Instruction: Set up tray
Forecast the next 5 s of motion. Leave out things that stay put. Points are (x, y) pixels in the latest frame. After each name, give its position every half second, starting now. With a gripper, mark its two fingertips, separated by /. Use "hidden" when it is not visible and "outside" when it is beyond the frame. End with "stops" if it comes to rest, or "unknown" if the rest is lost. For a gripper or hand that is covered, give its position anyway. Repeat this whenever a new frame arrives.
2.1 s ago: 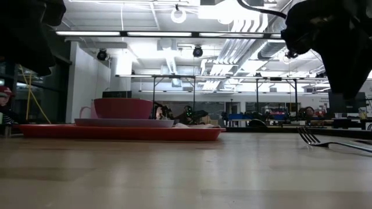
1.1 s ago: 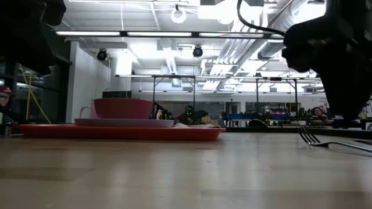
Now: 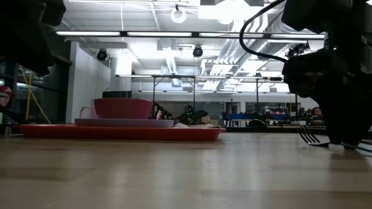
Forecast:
metal fork: (337, 143) (337, 143) (334, 143) (309, 133) (285, 123) (254, 105) (221, 97) (205, 99) (200, 108) (194, 117) (192, 122)
robot's left gripper: (45, 69)/(50, 58) (48, 69)/(52, 58) (48, 69)/(52, 58) (48, 69)/(52, 58) (48, 69)/(52, 57) (48, 69)/(52, 58) (48, 69)/(52, 58) (44, 70)/(49, 59) (43, 70)/(47, 59) (32, 71)/(35, 60) (32, 71)/(35, 59)
robot's right gripper: (337, 163)/(349, 166) (329, 163)/(336, 164) (328, 163)/(330, 163) (321, 152)/(321, 152) (285, 132)/(285, 132) (254, 103)/(254, 104) (215, 93)/(215, 93) (191, 99)/(191, 99) (193, 105)/(193, 105) (190, 112)/(191, 112) (191, 122)/(192, 122)

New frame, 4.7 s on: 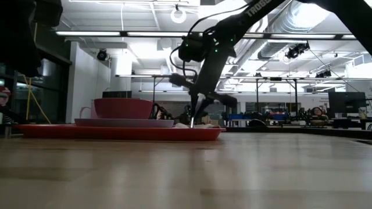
metal fork: (192, 120) (192, 123) (192, 126) stops
robot's left gripper: (32, 71)/(35, 59) (32, 71)/(35, 59) (32, 71)/(35, 59) (33, 69)/(36, 56) (38, 62)/(40, 47) (36, 41)/(36, 25) (75, 47)/(76, 34) (68, 48)/(66, 35) (65, 44)/(62, 31) (59, 56)/(55, 43) (57, 58)/(53, 45)
robot's right gripper: (190, 119)/(190, 120) (192, 122)/(193, 122) (192, 122)/(193, 122) (196, 103)/(196, 103) (222, 68)/(223, 68) (237, 32)/(238, 33) (284, 23)/(285, 23) (309, 42)/(310, 42) (334, 61)/(335, 62) outside outside

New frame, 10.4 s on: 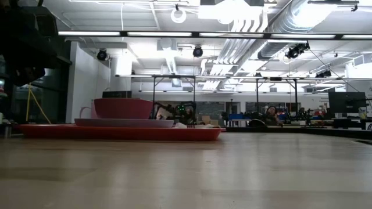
metal spoon: hidden hidden hidden hidden hidden hidden (340, 59) (270, 68) (215, 83) (191, 93) (184, 99)
robot's left gripper: (55, 62)/(53, 49) (56, 62)/(53, 49) (56, 62)/(53, 49) (56, 62)/(53, 48) (57, 57)/(55, 43) (56, 60)/(54, 46) (48, 77)/(45, 65) (51, 76)/(47, 65) (50, 78)/(47, 67) (50, 79)/(46, 69) (52, 80)/(50, 70)
robot's right gripper: outside outside outside outside outside outside outside (259, 72)/(259, 72) (210, 84)/(210, 84) (185, 90)/(186, 90) (179, 90)/(179, 90)

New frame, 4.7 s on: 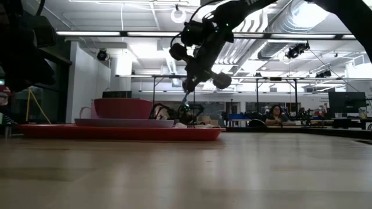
metal spoon: (187, 95) (182, 102) (179, 110) (180, 116) (180, 116) (182, 120) (183, 122) (183, 122) (182, 123) stops
robot's right gripper: (184, 92)/(184, 92) (179, 91)/(179, 91) (176, 106)/(176, 106) (177, 116)/(177, 116) (178, 117)/(178, 117) (177, 123)/(177, 123) (180, 125)/(180, 125) (179, 124)/(179, 124) (178, 123)/(179, 124) (175, 121)/(179, 124) (181, 94)/(184, 97)

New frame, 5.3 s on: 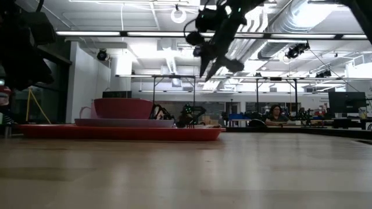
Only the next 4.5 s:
robot's left gripper: (50, 77)/(46, 67) (60, 63)/(54, 53) (57, 51)/(49, 41) (50, 54)/(42, 44) (49, 54)/(41, 43) (48, 54)/(40, 43) stops
robot's right gripper: (198, 79)/(202, 81) (225, 47)/(229, 49) (264, 34)/(269, 35) (278, 23)/(285, 24) (341, 76)/(350, 75) outside outside outside outside outside

